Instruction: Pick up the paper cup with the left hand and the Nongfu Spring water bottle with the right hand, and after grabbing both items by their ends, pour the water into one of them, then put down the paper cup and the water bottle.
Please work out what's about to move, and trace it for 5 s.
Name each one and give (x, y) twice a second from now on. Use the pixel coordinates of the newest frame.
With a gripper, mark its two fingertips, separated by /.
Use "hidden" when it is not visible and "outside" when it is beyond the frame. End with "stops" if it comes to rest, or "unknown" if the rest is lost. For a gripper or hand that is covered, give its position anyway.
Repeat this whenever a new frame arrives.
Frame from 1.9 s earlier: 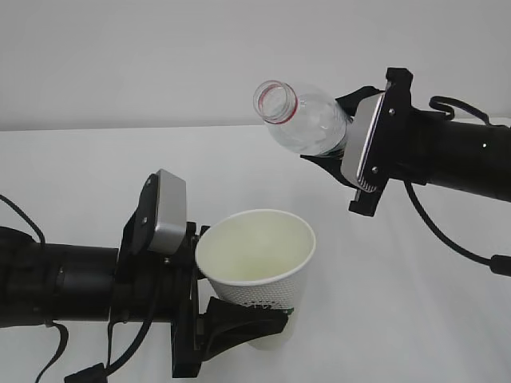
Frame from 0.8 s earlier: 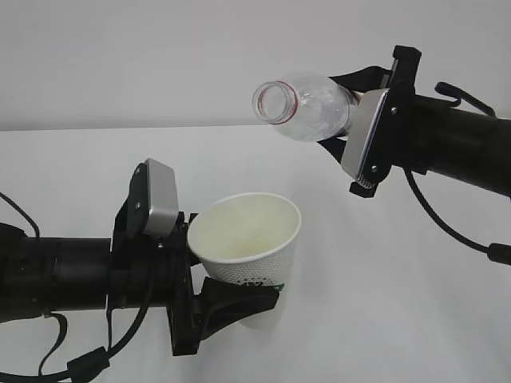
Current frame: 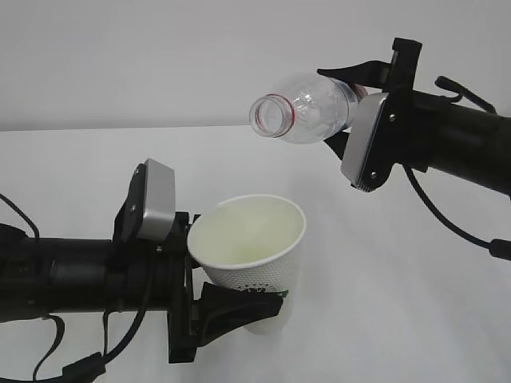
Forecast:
white paper cup: (250, 258) (251, 258) (248, 242) (247, 251) (247, 256) (248, 262) (248, 260) (248, 259) (248, 261) stops
clear plastic water bottle: (309, 108) (310, 98) (310, 100) (310, 96) (309, 98) (309, 100) (309, 101) (308, 102) (308, 100) stops
robot's left gripper: (265, 258)/(277, 303) (268, 258)/(279, 305) (267, 242)/(278, 290) (263, 250)/(274, 297) (263, 255)/(274, 302) (264, 261)/(273, 311) (263, 258)/(273, 307) (263, 258)/(273, 306) (261, 259)/(272, 306) (262, 262)/(271, 310) (262, 263)/(271, 311)
robot's right gripper: (310, 120)/(322, 78) (306, 108)/(319, 64) (306, 107)/(319, 63) (304, 101)/(318, 56) (304, 100)/(317, 55) (305, 100)/(317, 55) (305, 100)/(317, 55) (305, 99)/(316, 54) (304, 93)/(316, 48) stops

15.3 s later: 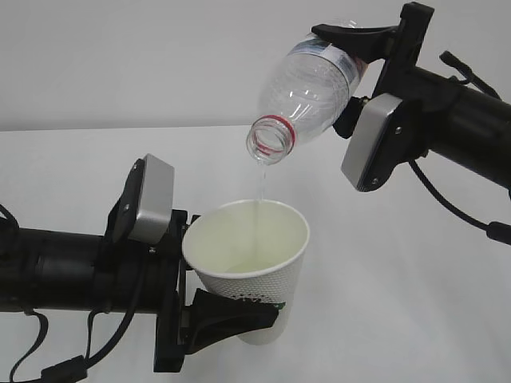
white paper cup: (248, 266) (248, 267) (249, 272) (250, 276) (249, 274) (247, 261) (242, 243) (240, 240) (241, 246) stops
clear plastic water bottle: (309, 89) (309, 90) (310, 87) (311, 85) (311, 85) (312, 81) (315, 70) (316, 64) stops
robot's left gripper: (264, 264)/(272, 313) (264, 264)/(272, 313) (266, 274)/(272, 327) (267, 273)/(273, 326) (265, 273)/(272, 325) (264, 260)/(273, 310) (259, 237)/(269, 287) (258, 238)/(268, 288) (259, 244)/(268, 296) stops
robot's right gripper: (306, 81)/(319, 34) (306, 81)/(318, 34) (307, 79)/(320, 33) (309, 77)/(322, 31) (308, 77)/(322, 31) (310, 71)/(324, 23) (313, 61)/(328, 11) (315, 55)/(331, 5) stops

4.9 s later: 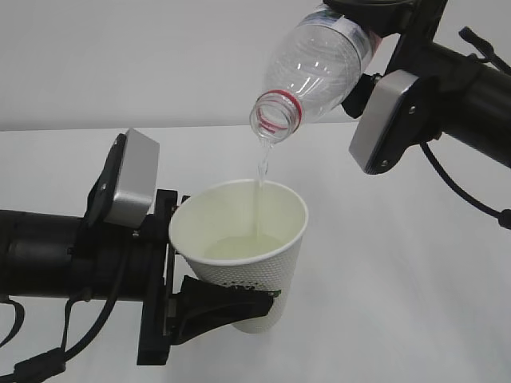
robot's left gripper: (259, 247)/(267, 300) (259, 247)/(267, 300) (258, 250)/(266, 303) (258, 256)/(264, 310) stops

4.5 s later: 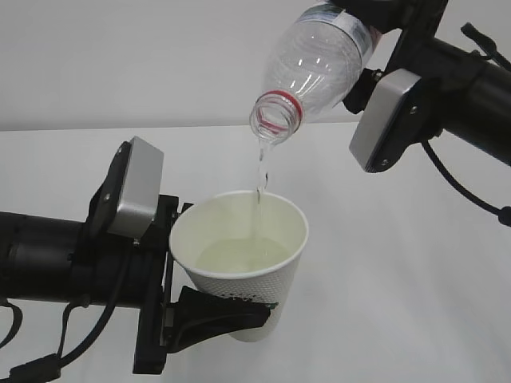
clear plastic water bottle: (317, 61) (317, 60) (318, 58) (319, 56) (319, 54) (320, 51) (321, 49) (322, 47) (326, 41) (332, 33) (337, 26)
robot's right gripper: (315, 50)/outside (315, 49)/outside (317, 45)/outside (318, 43)/outside (318, 43)/outside (318, 42)/outside (319, 40)/outside (319, 39)/outside (319, 39)/outside (320, 37)/outside (325, 31)/outside

